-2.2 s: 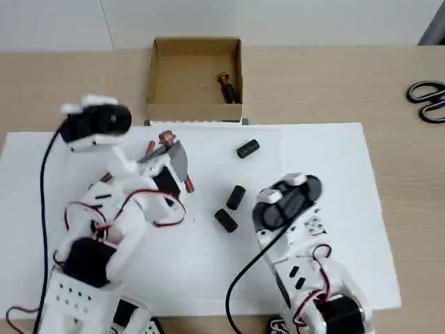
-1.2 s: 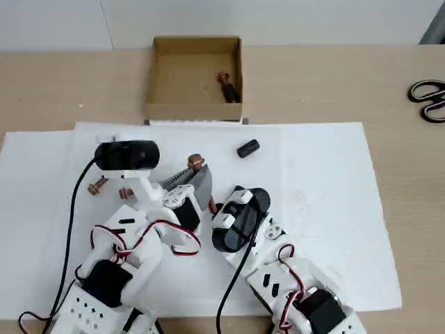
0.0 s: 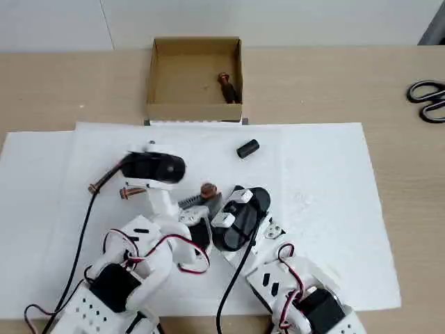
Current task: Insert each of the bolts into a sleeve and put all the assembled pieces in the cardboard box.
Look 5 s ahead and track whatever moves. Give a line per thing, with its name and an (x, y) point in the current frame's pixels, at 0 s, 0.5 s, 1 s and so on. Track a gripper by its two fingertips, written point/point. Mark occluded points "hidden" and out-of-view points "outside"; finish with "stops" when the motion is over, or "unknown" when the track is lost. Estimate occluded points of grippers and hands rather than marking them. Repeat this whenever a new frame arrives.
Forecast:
copper bolt: (215, 207) (218, 211) (220, 214) (223, 217) (225, 216) (240, 207) hidden (256, 132) (236, 89) (225, 77) (216, 75)
left gripper: (204, 196)/(220, 193) (205, 199)/(220, 198) (206, 202)/(221, 203) (207, 205)/(221, 207) (198, 184)/(206, 184) (159, 196)/(166, 196) (148, 208)/(156, 209) stops
right gripper: (222, 228)/(232, 219) (222, 227)/(232, 219) (222, 227)/(232, 219) (222, 227)/(232, 219) (223, 225)/(234, 216) (237, 215)/(248, 208) (263, 205)/(274, 199) (253, 150)/(265, 144) (232, 95)/(244, 90) (221, 83)/(233, 78) (212, 80)/(224, 76)

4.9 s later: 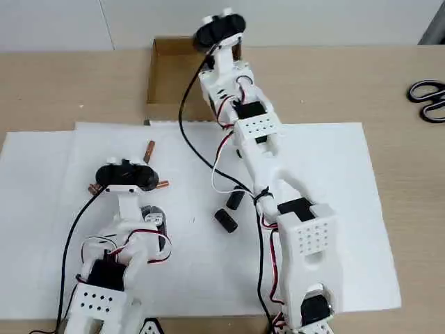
copper bolt: (216, 73) (213, 81) (211, 89) stops
right gripper: (212, 79)/(224, 74) (210, 87)/(222, 81) (207, 95)/(220, 88) (213, 136)/(230, 132) (219, 171)/(239, 169) (220, 185)/(239, 180) (221, 197)/(241, 190) (223, 200)/(244, 194) (225, 201)/(244, 197) (225, 198)/(243, 197) (226, 196)/(242, 196)

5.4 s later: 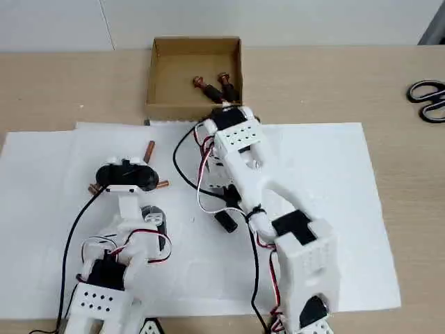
black sleeve: (233, 196) (276, 194) (310, 209) (330, 235) (344, 235) (346, 228) stops
left gripper: (147, 207)/(156, 207) (140, 191)/(149, 192) (131, 169)/(141, 168) (116, 161)/(125, 159) (104, 188)/(111, 187) (116, 198)/(125, 198) (121, 200)/(136, 186) (120, 198)/(136, 180) (126, 199)/(143, 182) (126, 202)/(141, 188) (126, 200)/(140, 186)
right gripper: (226, 194)/(241, 196) (268, 193)/(283, 195) (302, 208)/(317, 211) (323, 231)/(337, 237) (338, 230)/(351, 237) (339, 223)/(353, 231) stops

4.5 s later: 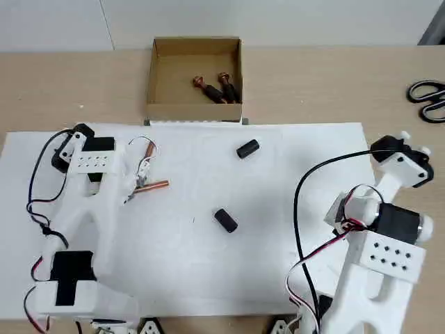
copper bolt: (144, 189) (143, 187) (144, 188) (148, 196) (149, 199) (149, 198) (149, 196) (148, 193) stops
left gripper: (126, 202)/(141, 188) (126, 200)/(140, 186) (131, 197)/(145, 186) (137, 204)/(154, 193) (141, 207)/(157, 198) (142, 207)/(151, 205) (132, 205)/(141, 204) (123, 203)/(132, 202) (124, 190)/(134, 188) (130, 185)/(145, 178) (134, 190)/(155, 176)

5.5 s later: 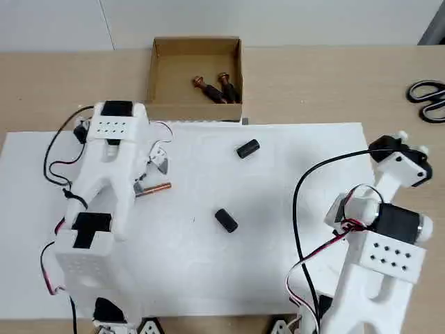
copper bolt: (147, 192) (148, 193) (149, 195) (150, 199) (150, 200) (151, 200) (150, 200) (146, 194) (140, 180) stops
left gripper: (138, 195)/(165, 174) (139, 198)/(167, 180) (141, 202)/(168, 186) (141, 201)/(167, 185) (139, 191)/(158, 182) (136, 215)/(156, 205) (141, 220)/(163, 208) (131, 218)/(152, 205) (118, 196)/(136, 182) (119, 193)/(137, 179) (121, 190)/(138, 177)
right gripper: (337, 226)/(350, 234) (337, 226)/(350, 234) (337, 226)/(350, 234) (337, 226)/(350, 234) (336, 226)/(350, 234) (332, 225)/(345, 232) (326, 221)/(340, 226) (326, 221)/(340, 225) (326, 221)/(340, 225) (326, 221)/(340, 225) (320, 225)/(334, 230)

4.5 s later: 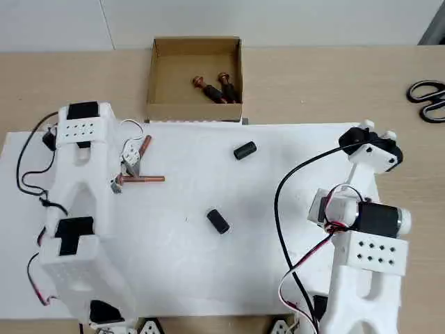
black sleeve: hidden hidden hidden hidden hidden hidden hidden hidden hidden (292, 195) (292, 205)
copper bolt: (140, 180) (140, 180) (138, 184) (136, 188) (131, 189) (128, 195) (129, 218) (129, 222) (129, 223) (123, 202) (120, 186)
left gripper: (119, 193)/(137, 179) (121, 190)/(138, 177) (122, 189)/(135, 179) (122, 188)/(132, 181) (118, 187)/(128, 181) (115, 190)/(125, 186) (118, 213)/(129, 210) (118, 218)/(130, 215) (118, 219)/(129, 216) (112, 196)/(124, 194) (109, 181)/(122, 177)
right gripper: (326, 221)/(340, 225) (320, 225)/(334, 230) (319, 222)/(333, 226) (318, 219)/(332, 223) (318, 218)/(332, 222) (318, 217)/(332, 221) (318, 217)/(332, 221) (318, 217)/(332, 221) (307, 212)/(322, 214) (284, 198)/(300, 195) (284, 207)/(300, 203)

